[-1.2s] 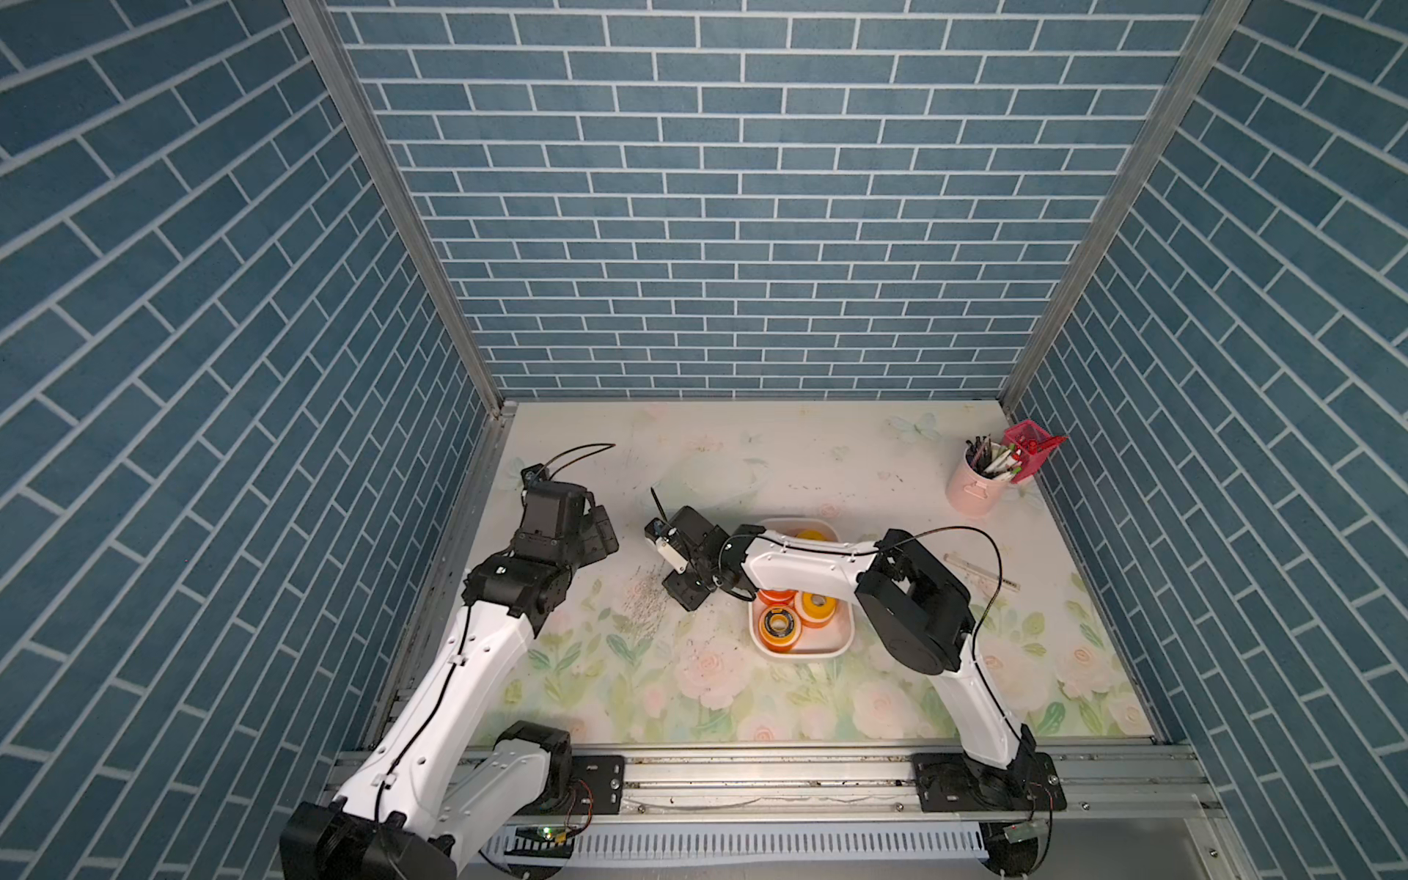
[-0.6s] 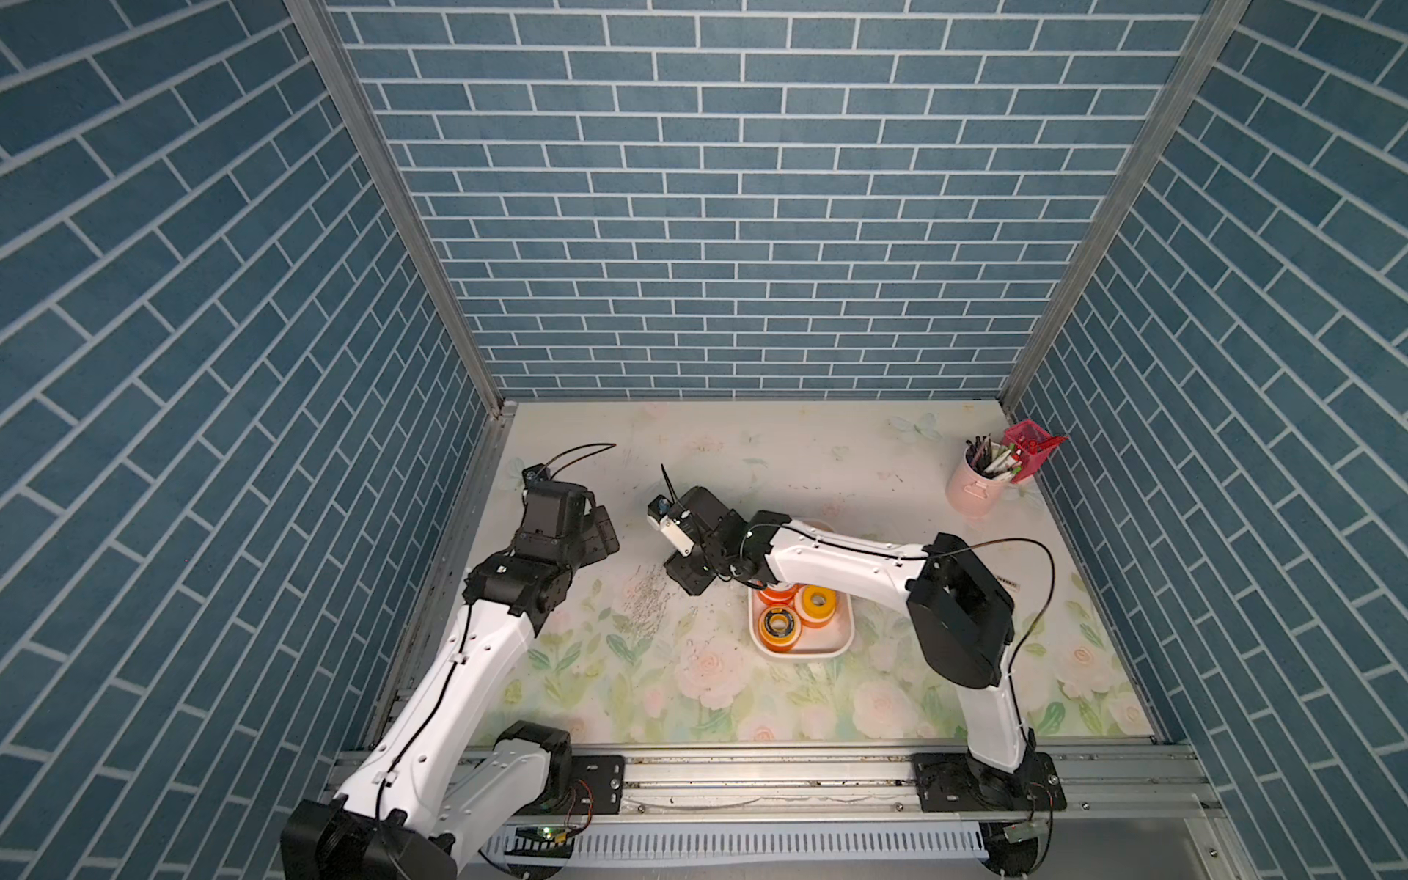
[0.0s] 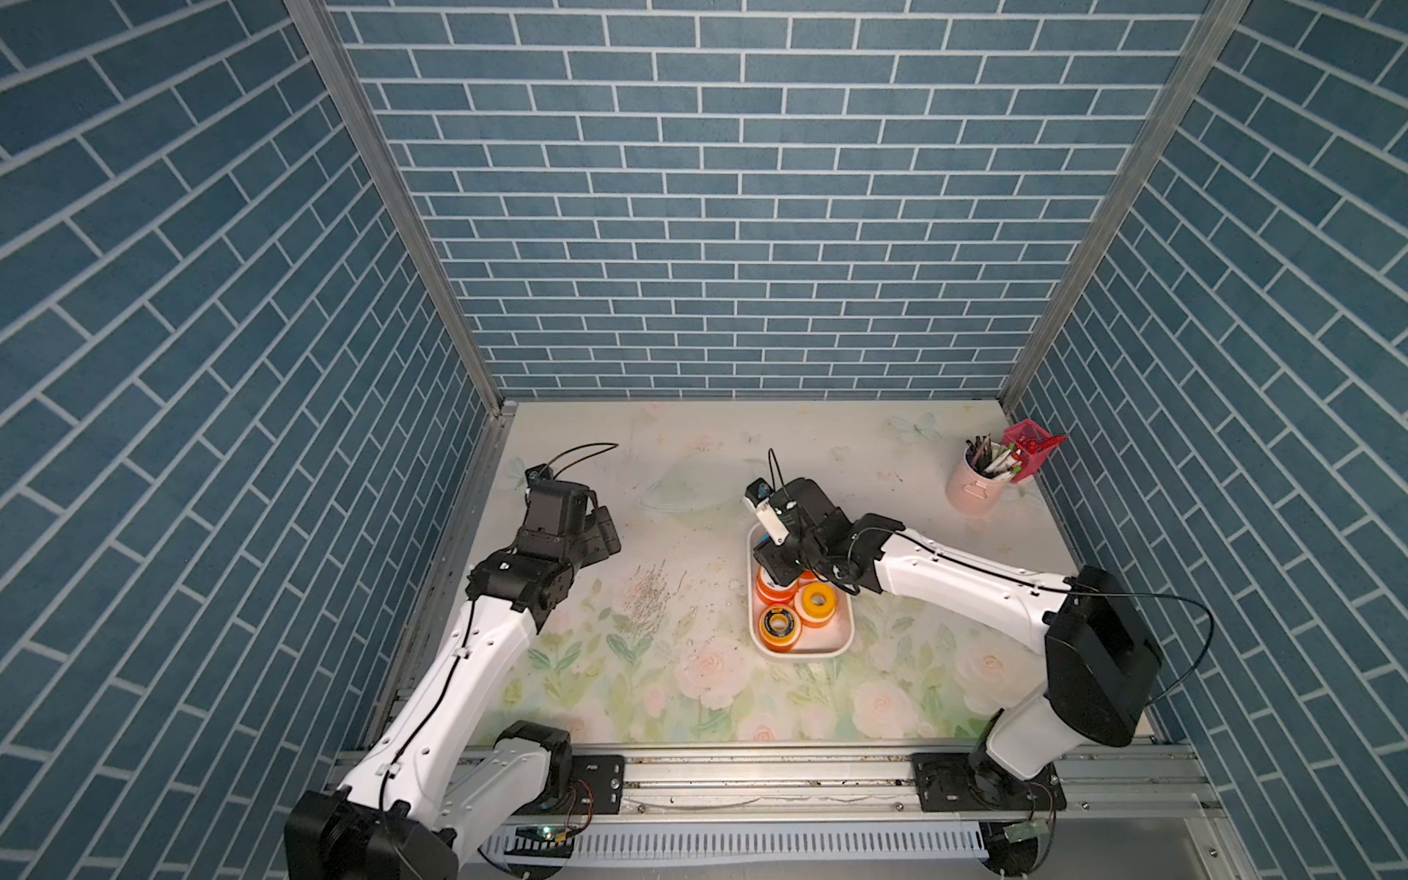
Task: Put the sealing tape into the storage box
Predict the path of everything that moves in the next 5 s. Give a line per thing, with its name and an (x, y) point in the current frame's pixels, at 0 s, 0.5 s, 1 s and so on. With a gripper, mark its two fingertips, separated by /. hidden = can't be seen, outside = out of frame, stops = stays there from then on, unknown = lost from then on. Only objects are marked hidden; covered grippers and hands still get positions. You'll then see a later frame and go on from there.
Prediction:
left gripper: (592, 519)/(614, 546) (592, 519)/(614, 546) (592, 519)/(614, 546) (592, 519)/(614, 546) (586, 510)/(614, 531) (546, 462)/(603, 458) (538, 519)/(605, 507) (539, 523)/(609, 511) (542, 506)/(612, 496) (546, 505)/(613, 501) (544, 517)/(614, 510)
right gripper: (759, 557)/(783, 583) (763, 565)/(788, 592) (763, 570)/(787, 596) (759, 567)/(785, 594) (782, 543)/(814, 567) (884, 477)/(957, 477) (934, 535)/(1004, 545) (940, 531)/(1009, 542) (939, 516)/(1007, 526) stops

